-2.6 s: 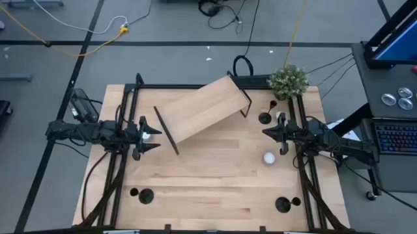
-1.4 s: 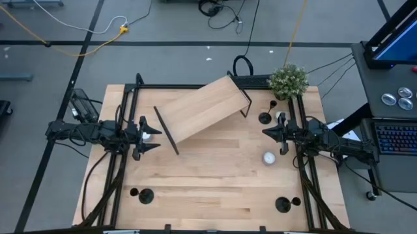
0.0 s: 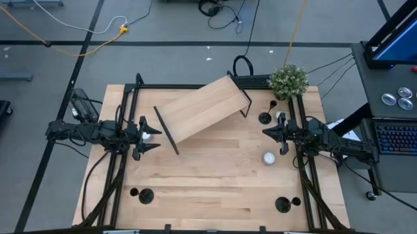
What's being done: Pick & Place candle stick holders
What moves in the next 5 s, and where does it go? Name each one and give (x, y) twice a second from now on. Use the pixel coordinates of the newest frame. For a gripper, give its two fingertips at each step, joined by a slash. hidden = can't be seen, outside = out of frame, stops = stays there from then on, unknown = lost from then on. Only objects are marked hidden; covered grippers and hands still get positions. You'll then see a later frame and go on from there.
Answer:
robot's left gripper: (162, 133)/(161, 145) (158, 128)/(154, 137) (156, 115)/(154, 122) (146, 122)/(151, 129) (131, 122)/(140, 127) (132, 124)/(144, 131) (131, 126)/(144, 134) (132, 125)/(145, 134) (131, 122)/(144, 128) (130, 124)/(141, 131) (130, 122)/(139, 130)

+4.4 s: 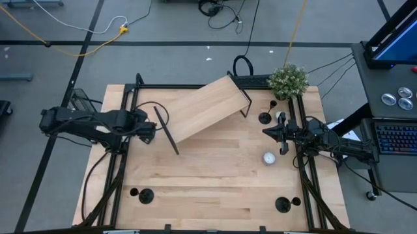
robot's left gripper: (131, 124)/(142, 131) (130, 123)/(139, 130) (131, 125)/(138, 134) (132, 122)/(140, 129) (133, 126)/(144, 126) (136, 130)/(148, 127) (140, 131)/(150, 127) (140, 137)/(151, 133) (139, 135)/(151, 135) (137, 131)/(149, 131) (141, 137)/(151, 142)

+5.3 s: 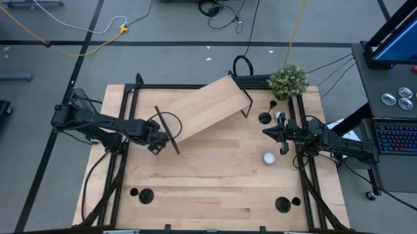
robot's left gripper: (141, 135)/(150, 143) (142, 137)/(151, 144) (144, 133)/(153, 140) (146, 136)/(151, 140) (148, 139)/(149, 139) (148, 142)/(148, 142) (139, 144)/(139, 144) (148, 142)/(148, 142) (174, 144)/(174, 144) (190, 142)/(190, 142) (196, 137)/(196, 137)
robot's right gripper: (262, 131)/(262, 131) (262, 131)/(262, 131) (262, 131)/(262, 131) (262, 131)/(262, 131) (262, 131)/(262, 131) (262, 131)/(262, 131) (262, 131)/(262, 131) (272, 123)/(272, 123) (279, 119)/(279, 119) (283, 111)/(283, 111) (260, 119)/(260, 119)

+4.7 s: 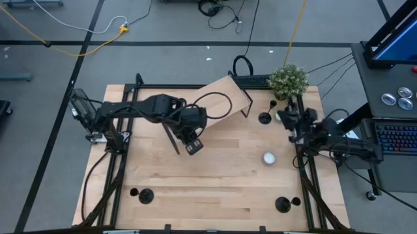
robot's left gripper: (193, 140)/(193, 140) (196, 136)/(196, 136) (195, 139)/(195, 139) (201, 141)/(201, 141) (203, 140)/(203, 140) (205, 141)/(205, 141) (205, 141)/(205, 141) (208, 140)/(208, 140) (208, 139)/(208, 139) (208, 136)/(208, 136) (208, 135)/(208, 135)
robot's right gripper: (276, 111)/(276, 111) (249, 120)/(249, 120) (223, 131)/(222, 123) (207, 140)/(205, 124) (199, 141)/(199, 124) (198, 140)/(198, 123) (198, 142)/(198, 126) (198, 141)/(198, 125) (198, 139)/(199, 123) stops

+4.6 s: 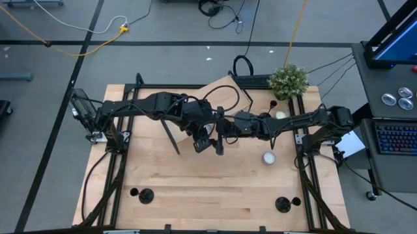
white candle in silver tin: (206, 129) (206, 129) (206, 128) (209, 121) (216, 104) (220, 96) (225, 87) stops
robot's left gripper: (208, 136)/(208, 136) (208, 134)/(208, 135) (207, 131)/(208, 135) (198, 122)/(200, 127) (191, 119)/(193, 125) (190, 120)/(192, 126) (194, 120)/(196, 125) (194, 124)/(196, 129) (194, 124)/(197, 129) (195, 123)/(197, 129) (195, 128)/(196, 133)
robot's right gripper: (198, 137)/(199, 123) (198, 137)/(199, 123) (198, 136)/(200, 122) (199, 127)/(202, 114) (208, 106)/(215, 96) (218, 92)/(228, 85) (217, 86)/(227, 80) (216, 85)/(226, 79) (215, 85)/(226, 79) (215, 83)/(226, 76) (221, 89)/(231, 79)

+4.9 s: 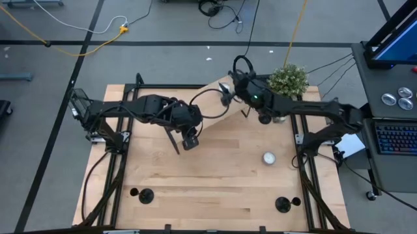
robot's left gripper: (195, 126)/(197, 131) (199, 129)/(201, 135) (188, 132)/(189, 138) (168, 130)/(168, 136) (163, 133)/(163, 138) stops
robot's right gripper: (219, 83)/(230, 73) (238, 125)/(244, 113) (254, 146)/(260, 136) (276, 150)/(286, 144) (280, 148)/(292, 144) (277, 151)/(289, 148) (275, 156)/(285, 154) (276, 157)/(284, 156) (275, 157)/(279, 156) (273, 157)/(274, 157) (271, 155)/(273, 155)

